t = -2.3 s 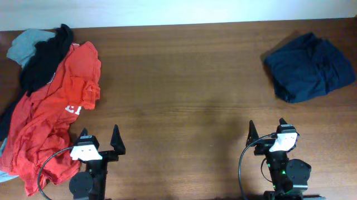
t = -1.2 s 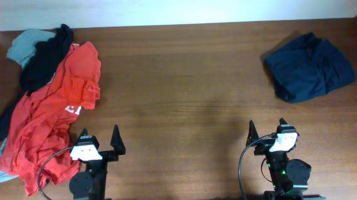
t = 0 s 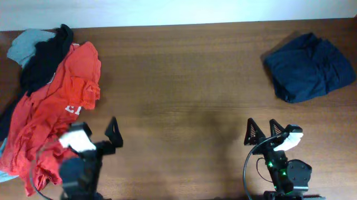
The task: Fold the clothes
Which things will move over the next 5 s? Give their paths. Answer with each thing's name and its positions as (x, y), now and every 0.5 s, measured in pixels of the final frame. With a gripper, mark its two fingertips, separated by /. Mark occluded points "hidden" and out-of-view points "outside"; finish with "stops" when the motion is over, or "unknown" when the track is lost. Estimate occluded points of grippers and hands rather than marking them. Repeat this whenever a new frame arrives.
red-orange T-shirt with white lettering: (60, 111) (60, 111) (60, 111) (60, 111) (60, 111) (60, 111) (61, 110) (62, 102) (75, 75) (107, 59) (119, 53)
robot's left gripper: (85, 123)/(113, 117) (78, 85)/(106, 76) (78, 83)/(107, 77) (83, 100)/(104, 96) (79, 104)/(98, 100) (82, 110)/(100, 107) (88, 97)/(88, 97) (63, 47)/(63, 47) outside outside outside
robot's right gripper: (250, 119)/(271, 120) (246, 107)/(268, 107) (228, 80)/(245, 80) (222, 83)/(236, 84) (222, 83)/(236, 84) (223, 83)/(237, 84) (226, 83)/(235, 84) (227, 84)/(235, 84) (212, 79)/(221, 77) (205, 79)/(214, 75) (185, 89)/(195, 82)

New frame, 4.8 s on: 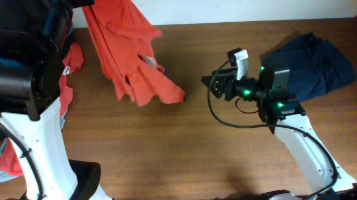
red-orange T-shirt with white lettering: (127, 53) (106, 53) (129, 48) (146, 45) (141, 47) (154, 47) (163, 47) (161, 49) (156, 53) (151, 57) (143, 67)
robot's right gripper: (200, 80)/(210, 74) (166, 104)/(178, 94) (141, 113)/(158, 101) (134, 115)/(150, 104) (124, 128)/(140, 114) (129, 115)/(147, 104) (150, 99)/(169, 92) (153, 93)/(171, 86) (158, 91)/(159, 91) (170, 99)/(170, 99) (219, 70)/(219, 70)

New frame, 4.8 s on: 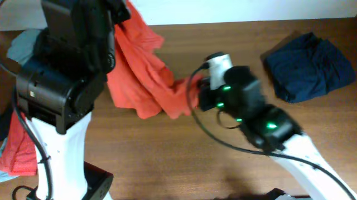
red-orange T-shirt with white lettering: (142, 71) (145, 61) (173, 59) (149, 83) (162, 100) (181, 89) (181, 87) (178, 89) stops
robot's left gripper: outside outside outside outside (43, 14)/(43, 14) (115, 10)/(115, 10) (124, 22)/(124, 22) (119, 26)/(144, 21) (114, 30)/(142, 28) (99, 37)/(135, 33) (105, 49)/(144, 47)
robot's right gripper: (200, 78)/(200, 78) (242, 48)/(242, 48) (282, 34)/(283, 33) (298, 50)/(299, 50) (288, 63)/(288, 62) (269, 49)/(269, 49) (247, 48)/(247, 48) (231, 44)/(254, 43) (237, 45)/(263, 46) (244, 53)/(273, 55) (259, 81)/(292, 85)

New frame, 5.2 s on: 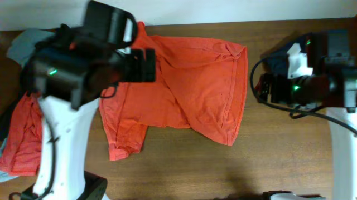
red-orange T-shirt with white lettering: (177, 88) (177, 88) (177, 88) (177, 88) (177, 88) (177, 91) (175, 94) (174, 100) (173, 105) (173, 108) (173, 108)
robot's left gripper: (117, 67)/(154, 67) (133, 103)/(162, 102) (118, 127)/(142, 119) (120, 135)/(138, 128) (130, 131)/(130, 131) (122, 134)/(122, 134) (114, 130)/(114, 130) (103, 135)/(103, 135) (104, 139)/(109, 137) stops
robot's right gripper: (253, 93)/(284, 98) (232, 126)/(257, 130) (220, 138)/(239, 138) (219, 139)/(231, 138) (225, 140)/(226, 140) (245, 142)/(245, 142) (253, 137)/(253, 137) (256, 139)/(256, 139) (257, 142)/(257, 142) (257, 146)/(258, 147) (248, 146)/(251, 147)

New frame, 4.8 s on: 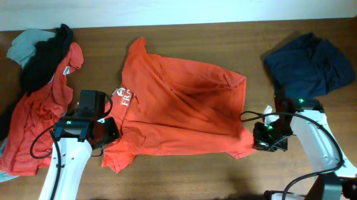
red-orange T-shirt with white lettering: (173, 108) (173, 108) (173, 108) (173, 108) (173, 108) (173, 108) (173, 108) (174, 105) (176, 100) (177, 95) (177, 95)
robot's left gripper: (104, 137)/(109, 135) (101, 117)/(113, 112) (114, 87)/(127, 84) (116, 68)/(127, 66) (124, 72)/(134, 71) (121, 70)/(130, 69) (122, 71)/(129, 69) (125, 69)/(125, 69) (123, 54)/(123, 54) (122, 46)/(122, 46) (110, 57)/(135, 54)
robot's right gripper: (252, 147)/(255, 148) (237, 114)/(252, 117) (228, 91)/(241, 92) (224, 88)/(236, 89) (228, 84)/(241, 85) (230, 85)/(239, 86) (233, 81)/(235, 82) (242, 60)/(242, 60) (257, 41)/(270, 43) (239, 52)/(262, 54) (237, 64)/(260, 67)

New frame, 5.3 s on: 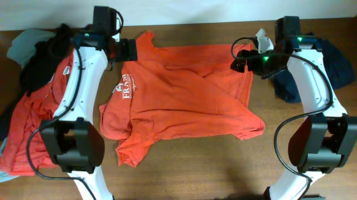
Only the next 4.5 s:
robot's left gripper: (105, 55)/(133, 53) (99, 76)/(130, 69) (98, 103)/(130, 93) (111, 139)/(136, 124) (115, 154)/(134, 137) (120, 156)/(134, 142) (121, 157)/(129, 149) (123, 148)/(123, 148) (117, 128)/(117, 128) (115, 126)/(115, 126)
robot's right gripper: (231, 67)/(252, 72) (249, 76)/(274, 85) (264, 95)/(292, 110) (252, 111)/(276, 126) (248, 119)/(270, 132) (246, 127)/(267, 141) (246, 128)/(267, 141) (246, 128)/(267, 141) (246, 129)/(268, 142) (243, 132)/(261, 143)

